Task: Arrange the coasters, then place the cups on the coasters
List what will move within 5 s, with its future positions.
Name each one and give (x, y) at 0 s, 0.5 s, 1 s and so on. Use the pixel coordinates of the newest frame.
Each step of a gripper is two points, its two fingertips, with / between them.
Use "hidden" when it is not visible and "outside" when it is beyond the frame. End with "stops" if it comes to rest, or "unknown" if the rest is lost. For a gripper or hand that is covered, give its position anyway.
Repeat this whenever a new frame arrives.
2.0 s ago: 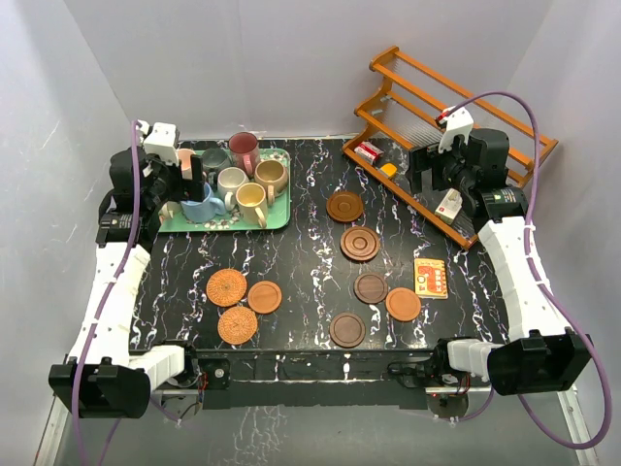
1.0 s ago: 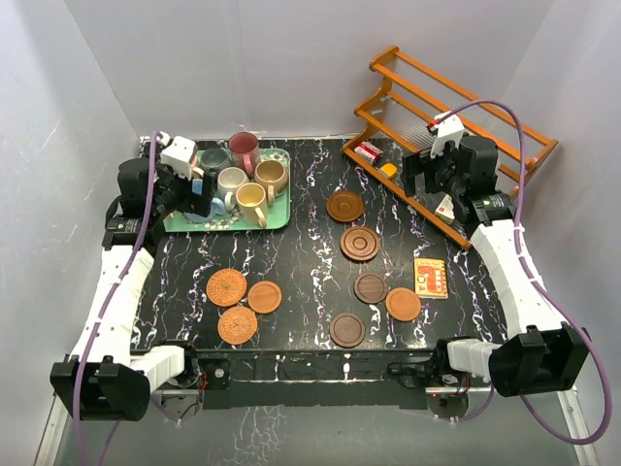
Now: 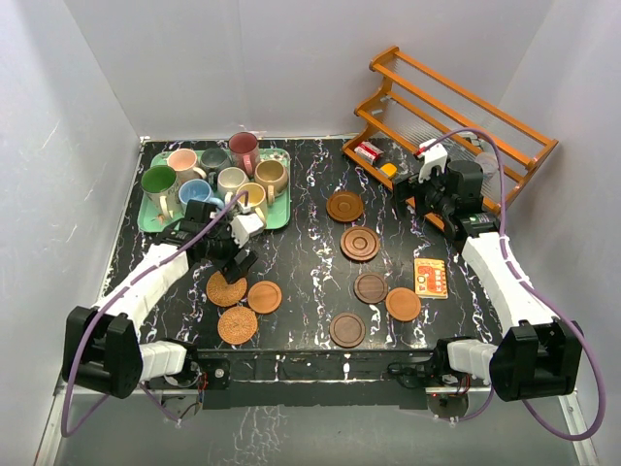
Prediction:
woven rattan coaster: (226, 286) (226, 286) (207, 278) (200, 275) stops
woven rattan coaster: (237, 325) (237, 325) (237, 325) (237, 325) (237, 325) (237, 322) (238, 306) (238, 267) (238, 267) (238, 278) (238, 278)
light wooden coaster: (264, 297) (264, 297) (264, 297) (264, 297) (264, 297) (265, 296) (271, 290) (278, 285) stops
robot's left gripper: (230, 248)/(247, 274) (214, 267)/(229, 292) (192, 251)/(211, 273) (214, 253)/(229, 280) (228, 290)/(236, 319) (225, 289)/(235, 317) (223, 272)/(236, 298) (218, 236)/(234, 261) (219, 238)/(236, 263) (219, 247)/(236, 272) (227, 226)/(246, 252)
robot's right gripper: (391, 199)/(423, 185) (390, 202)/(421, 188) (391, 203)/(423, 188) (391, 205)/(423, 191) (392, 207)/(423, 192) (391, 209)/(423, 194) stops

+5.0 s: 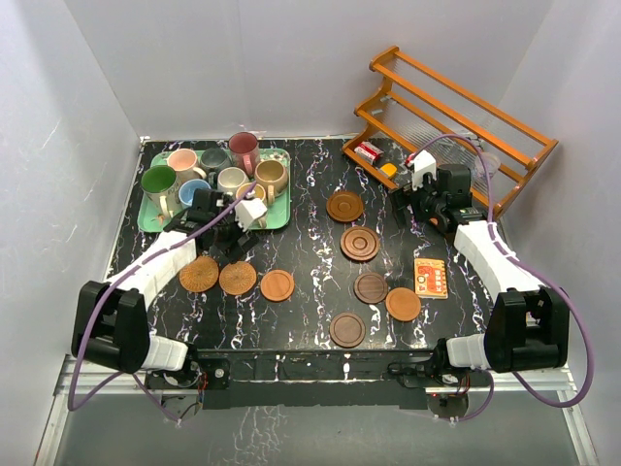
light wooden coaster: (403, 304) (403, 304) (403, 304) (403, 304) (397, 309) (389, 315) (363, 306) (332, 293) (317, 285) (314, 283) (312, 281)
dark wooden coaster: (347, 330) (347, 330) (347, 330) (347, 330) (347, 330) (347, 330) (339, 332) (329, 335) stops
robot's left gripper: (228, 225)/(246, 251) (271, 231)/(281, 263) (336, 269)/(333, 303) (376, 261)/(383, 293) (387, 278)/(397, 310) (377, 281)/(383, 314) (348, 278)/(352, 312) (311, 257)/(319, 289) (297, 252)/(306, 284) (289, 247)/(300, 277) (287, 244)/(299, 275)
robot's right gripper: (393, 213)/(423, 198) (394, 212)/(425, 197) (398, 210)/(429, 197) (406, 205)/(439, 195) (410, 203)/(444, 195) (411, 203)/(445, 195) (407, 204)/(440, 195) stops

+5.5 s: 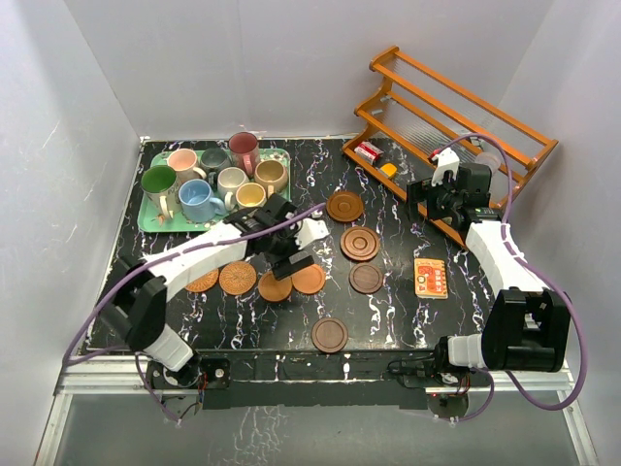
dark wooden coaster: (367, 279) (367, 279) (367, 279) (367, 279) (367, 279) (367, 279) (367, 279) (367, 279) (364, 279) (357, 279) (352, 279)
robot's left gripper: (278, 242)/(290, 273) (270, 265)/(275, 297) (271, 266)/(275, 299) (268, 260)/(274, 293) (277, 258)/(282, 290) (276, 241)/(287, 271) (258, 221)/(278, 247) (258, 221)/(278, 246) (249, 217)/(271, 241) (245, 214)/(268, 238) (243, 215)/(266, 239)
robot's right gripper: (404, 208)/(436, 199) (403, 208)/(435, 199) (404, 208)/(436, 199) (404, 208)/(436, 199) (404, 208)/(436, 199) (378, 216)/(405, 199) (364, 272)/(382, 245) (361, 277)/(378, 249) (348, 275)/(364, 246) (343, 275)/(358, 246) (337, 276)/(352, 247)

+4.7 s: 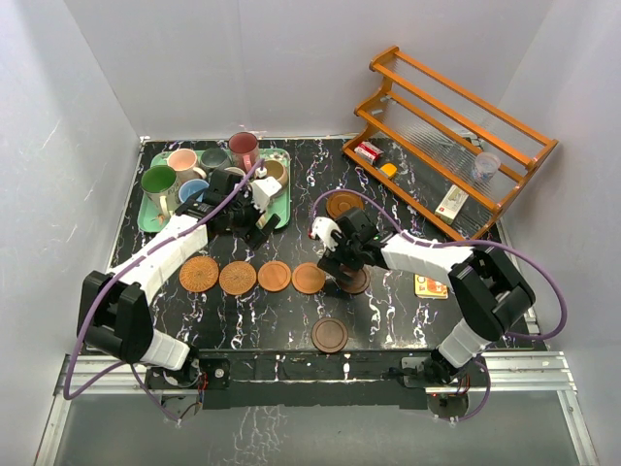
dark wooden coaster: (329, 335) (329, 335) (329, 335) (329, 335) (329, 335) (342, 329) (355, 323) (370, 311) (380, 298) (386, 289) (386, 287)
robot's left gripper: (244, 215)/(267, 239) (242, 215)/(265, 238) (247, 218)/(268, 242) (294, 245)/(302, 276) (339, 294)/(332, 326) (354, 295)/(345, 328) (375, 284)/(366, 317) (396, 262)/(391, 295) (394, 245)/(392, 278) (393, 242)/(392, 275) (378, 226)/(381, 258)
robot's right gripper: (339, 276)/(353, 247) (336, 276)/(350, 247) (333, 273)/(348, 244) (367, 235)/(392, 213) (383, 229)/(412, 212) (384, 229)/(412, 213) (385, 229)/(413, 213) (399, 226)/(430, 214) (404, 221)/(436, 212) (408, 217)/(440, 209) (412, 221)/(445, 213)

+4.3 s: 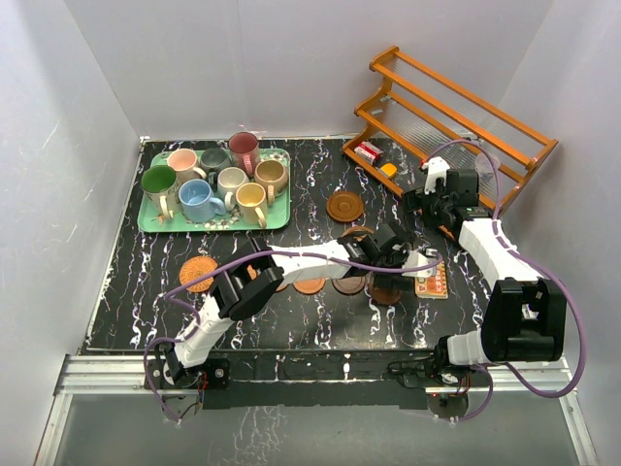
dark wooden coaster: (386, 289) (386, 287) (385, 285) (385, 283) (384, 281) (384, 279) (383, 277) stops
small orange notebook: (431, 278) (434, 278) (437, 277) (440, 277) (442, 277) (445, 277) (448, 277) (451, 277) (458, 277) (472, 277) hidden
robot's left gripper: (394, 244)/(392, 277) (383, 230)/(385, 262) (379, 231)/(383, 263) (375, 244)/(378, 277) (337, 229)/(343, 264) (294, 225)/(306, 258) (285, 221)/(299, 252) (275, 214)/(292, 244) (257, 206)/(278, 234) (236, 197)/(262, 220) (231, 194)/(258, 216)
robot's right gripper: (405, 220)/(437, 211) (412, 219)/(444, 212) (412, 222)/(444, 214) (412, 231)/(443, 221) (414, 264)/(443, 250) (421, 276)/(449, 262) (431, 278)/(459, 264) (425, 275)/(451, 261) (453, 275)/(482, 261) (424, 250)/(448, 235) (360, 233)/(378, 214)

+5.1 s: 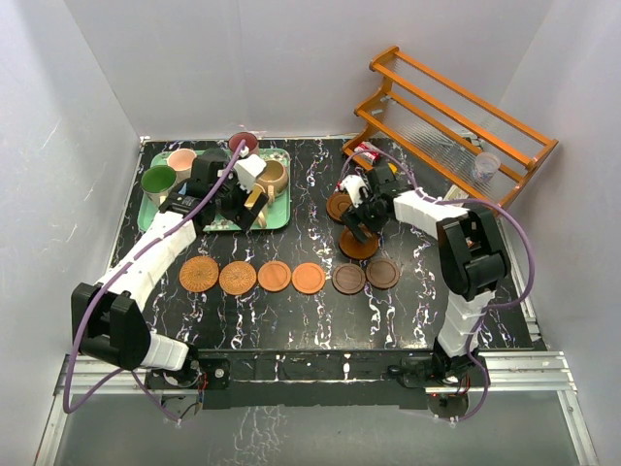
ridged brown wooden coaster: (359, 243) (387, 248) (415, 253) (421, 261) (422, 267) (422, 274) (421, 277) (420, 277) (418, 277) (411, 265) (394, 249)
robot's right gripper: (357, 239)/(374, 220) (378, 229)/(396, 214) (421, 252)/(439, 238) (429, 269)/(447, 255) (421, 275)/(437, 260) (419, 276)/(435, 261) (418, 277)/(434, 262) (417, 278)/(433, 263) (415, 278)/(431, 263) (412, 256)/(428, 244) (386, 240)/(400, 226)

